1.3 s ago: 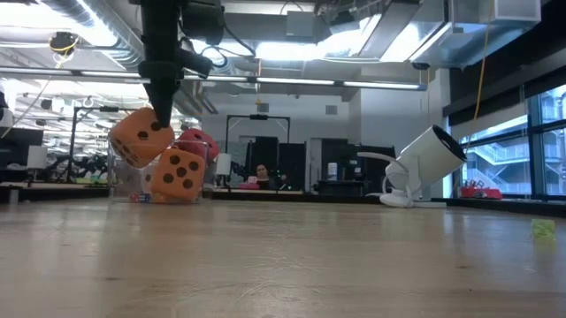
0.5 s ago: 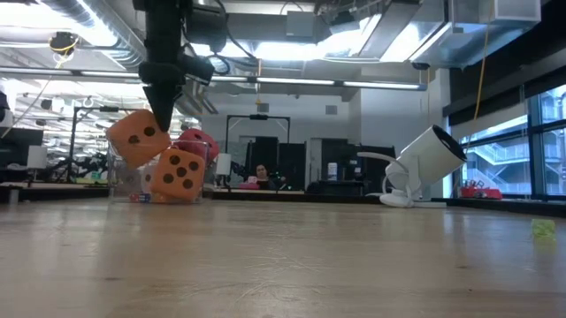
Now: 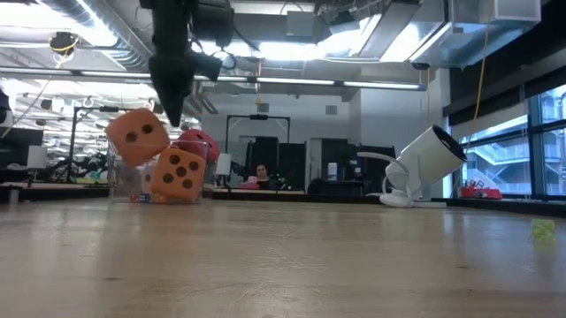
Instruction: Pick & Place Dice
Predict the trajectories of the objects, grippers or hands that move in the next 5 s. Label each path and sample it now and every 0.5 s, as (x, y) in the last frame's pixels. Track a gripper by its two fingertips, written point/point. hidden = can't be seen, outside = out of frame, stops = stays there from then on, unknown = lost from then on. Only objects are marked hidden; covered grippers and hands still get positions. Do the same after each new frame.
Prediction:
robot's left gripper: (175, 126)/(173, 125) (192, 111)/(193, 108) (242, 35)/(244, 19) outside outside outside stops
robot's right gripper: outside outside outside outside (470, 32)/(480, 47) (532, 111)/(537, 120) (540, 148)/(550, 159) (561, 211)/(561, 210) (544, 238)/(546, 233) (545, 238)/(543, 234) (538, 237)/(537, 235)

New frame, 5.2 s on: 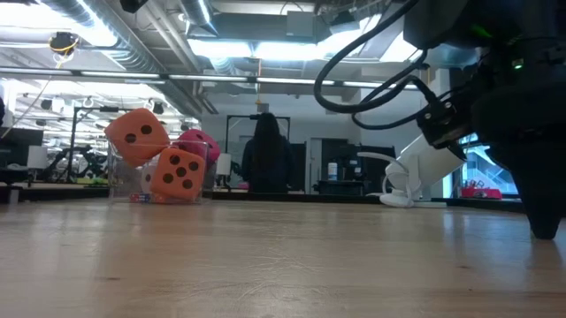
small translucent yellow die: hidden hidden (480, 169) (465, 122) (446, 65) hidden hidden hidden hidden hidden hidden
robot's right gripper: (534, 236)/(534, 235) (519, 218)/(520, 218) (479, 177)/(481, 180) (468, 126)/(470, 132) (424, 36)/(427, 46) outside outside outside outside outside outside

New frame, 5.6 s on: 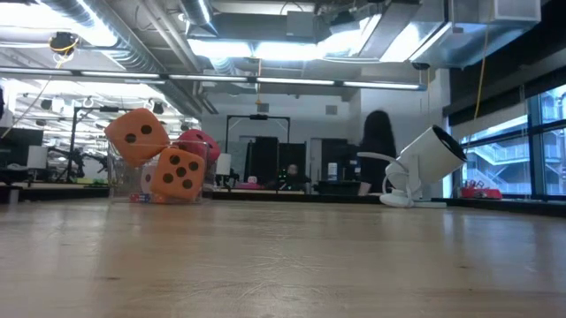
robot's left gripper: outside outside outside outside outside outside (213, 68)/(213, 68) (182, 120)/(183, 120) (158, 135)/(159, 135) (156, 145)/(157, 145) (161, 145)/(162, 145)

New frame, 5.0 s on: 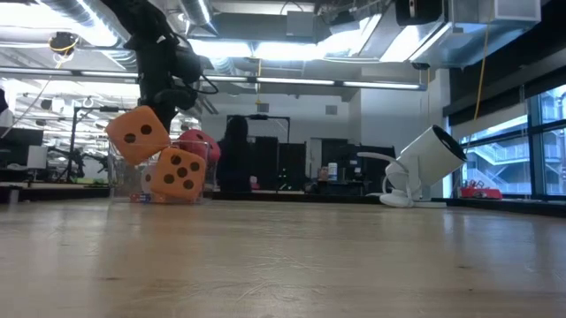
robot's left gripper: (161, 145)/(162, 145) (161, 145)/(162, 145) (159, 146)/(163, 145) (161, 143)/(168, 140) (186, 83)/(194, 74) outside outside (158, 18)/outside (135, 26)/(130, 7) (149, 45)/(141, 26) (147, 66)/(142, 55)
robot's right gripper: outside outside outside outside outside (392, 0)/(397, 20) (411, 54)/(418, 65) (426, 82)/(434, 91) (414, 79)/(418, 94) (409, 102)/(411, 118) (406, 104)/(407, 118)

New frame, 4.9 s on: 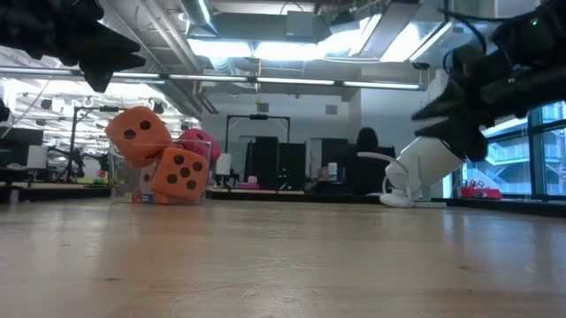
robot's left gripper: (145, 65)/(140, 55) (150, 71)/(145, 61) (147, 78)/(142, 68) (148, 99)/(142, 89) (145, 110)/(139, 100) stops
robot's right gripper: (410, 120)/(413, 134) (410, 92)/(410, 106) (419, 98)/(419, 112) (420, 101)/(420, 115) (426, 123)/(427, 135) (434, 130)/(431, 139) (427, 126)/(423, 131) (428, 117)/(422, 125) stops

